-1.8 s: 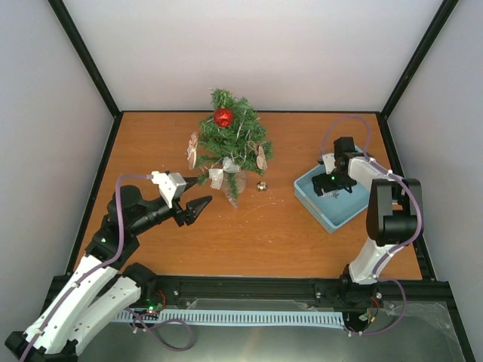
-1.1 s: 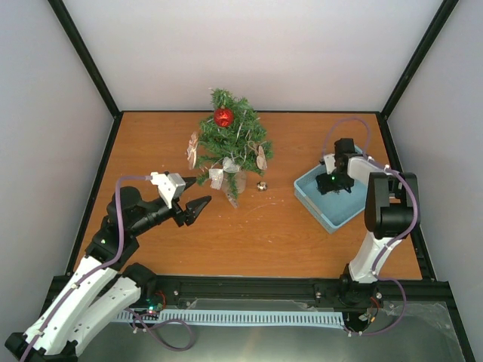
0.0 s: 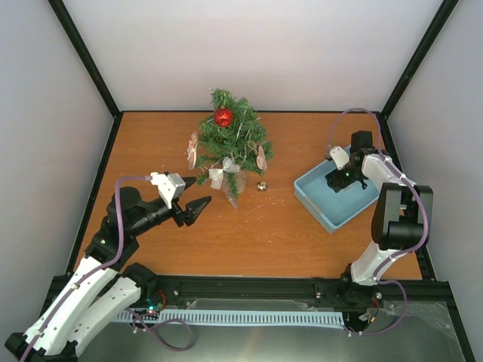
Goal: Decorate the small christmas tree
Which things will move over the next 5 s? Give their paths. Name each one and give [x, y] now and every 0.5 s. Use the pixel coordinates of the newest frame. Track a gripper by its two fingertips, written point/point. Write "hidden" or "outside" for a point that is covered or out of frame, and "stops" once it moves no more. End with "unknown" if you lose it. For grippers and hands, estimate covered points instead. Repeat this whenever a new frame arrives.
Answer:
silver lettering ornament: [343, 184] [343, 184] [344, 185] [346, 188] [346, 187] [345, 188] [342, 188] [334, 188] [334, 188] [333, 188] [329, 192]
robot's right gripper: [328, 185]/[346, 174] [326, 190]/[339, 177] [332, 185]/[339, 179] [334, 184]/[340, 180] [351, 185]/[360, 182] [350, 189]/[358, 186] [350, 184]/[351, 184] [343, 179]/[343, 179] [344, 178]/[350, 179] [340, 180]/[347, 180] [330, 187]/[337, 188]

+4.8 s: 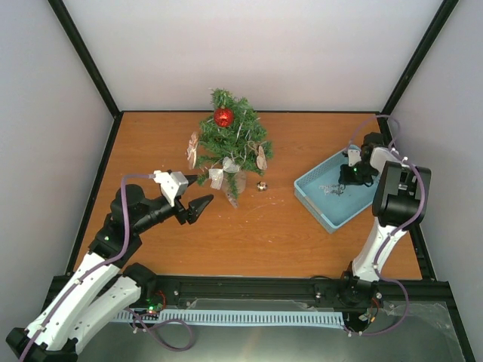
light blue plastic basket: [340, 188] [333, 191] [326, 195] [319, 197] [318, 197] [317, 197] [316, 198] [310, 203] [306, 207] [306, 207] [298, 211]
silver lettering ornament: [333, 189] [320, 196] [307, 204] [298, 208] [297, 209] [296, 209] [295, 210] [288, 213] [284, 214] [284, 214] [277, 218]
robot's left gripper: [198, 177]/[213, 196] [197, 177]/[212, 193] [201, 182]/[212, 195] [206, 187]/[215, 199] [232, 199]/[240, 210] [225, 195]/[237, 207] [218, 195]/[232, 207] [210, 188]/[225, 199] [209, 193]/[222, 206] [220, 205]/[229, 217] [218, 206]/[227, 217]
robot's right gripper: [338, 183]/[343, 183] [315, 195]/[321, 195] [296, 197]/[301, 198] [272, 198]/[279, 198] [323, 171]/[338, 171] [328, 169]/[341, 163] [329, 168]/[337, 165] [321, 181]/[328, 179] [301, 195]/[306, 194] [277, 221]/[281, 220] [256, 225]/[261, 224]

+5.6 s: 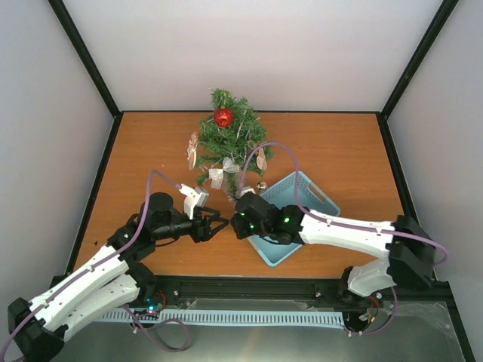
silver lettering ornament: [267, 225] [267, 224] [266, 224] [268, 224] [271, 225] [272, 223] [274, 220] [277, 215] stops
robot's left gripper: [220, 214]/[228, 221] [244, 199]/[251, 204] [254, 204]/[260, 206] [256, 209]/[262, 211] [258, 209]/[265, 211] [260, 214]/[267, 217] [258, 208]/[267, 211] [265, 215]/[276, 219] [271, 213]/[282, 210] [269, 215]/[277, 209] [267, 215]/[274, 208]
robot's right gripper: [232, 221]/[239, 219] [277, 215]/[279, 215] [273, 229]/[273, 229] [275, 226]/[276, 226] [284, 223]/[284, 223] [283, 224]/[283, 224] [283, 219]/[284, 219] [293, 216]/[293, 216] stops

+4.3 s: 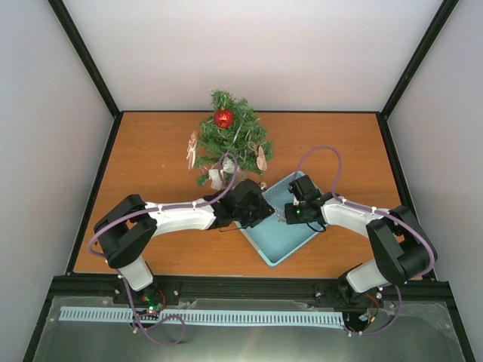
robot's right gripper: [291, 216]/[291, 215] [290, 215]/[291, 215] [290, 215]/[290, 215] [289, 215]/[289, 215] [289, 218]/[289, 218] [286, 219]/[287, 219] [285, 220]/[286, 220] stops

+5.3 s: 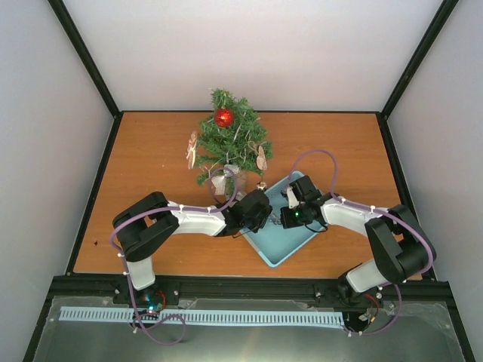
light blue plastic basket: [286, 218] [286, 218] [286, 219] [284, 220] [282, 220] [281, 219] [281, 219] [280, 219] [296, 210] [314, 201] [331, 192]
silver lettering ornament: [274, 219] [274, 219] [273, 221] [269, 222] [266, 220] [261, 219] [256, 218] [244, 220] [225, 219] [208, 214] [198, 201]
robot's left gripper: [268, 215]/[272, 208] [270, 212]/[272, 210] [271, 216]/[271, 216] [265, 217]/[265, 217] [262, 214]/[262, 214] [256, 215]/[256, 215] [251, 213]/[251, 213] [239, 215]/[239, 215] [219, 220]/[219, 220] [202, 211]/[202, 211] [190, 195]/[190, 195]
robot's right gripper: [281, 221]/[282, 221] [281, 221]/[282, 221] [286, 221]/[291, 220] [288, 218]/[294, 218] [290, 217]/[296, 217] [290, 212]/[296, 212] [292, 210]/[297, 211] [300, 204]/[305, 204] [315, 195]/[320, 196] [343, 183]/[348, 184] [360, 168]/[366, 170]

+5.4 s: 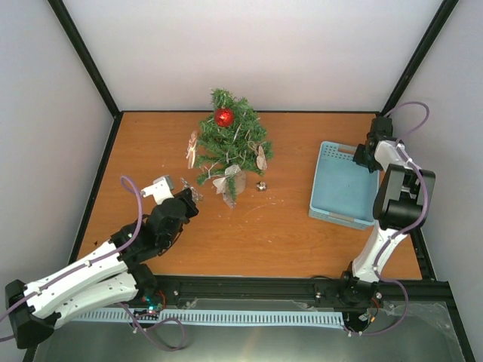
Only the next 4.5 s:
silver lettering ornament: [191, 191] [199, 167] [227, 173] [235, 201] [237, 209] [246, 184] [259, 149] [259, 123] [250, 122] [245, 126]
robot's left gripper: [188, 189]/[188, 189] [192, 165]/[192, 165] [224, 170]/[224, 170] [235, 203]/[235, 203] [236, 206]/[236, 206] [228, 187]/[233, 204] [201, 169]/[216, 192] [197, 175]/[219, 200] [194, 177]/[217, 201] [193, 176]/[216, 200]
robot's right gripper: [361, 161]/[367, 163] [315, 139]/[324, 139] [255, 171]/[261, 161] [248, 190]/[250, 176] [243, 198]/[243, 194] [243, 188]/[243, 188] [268, 140]/[268, 140] [271, 110]/[271, 110] [267, 107]/[267, 107] [258, 113]/[257, 113]

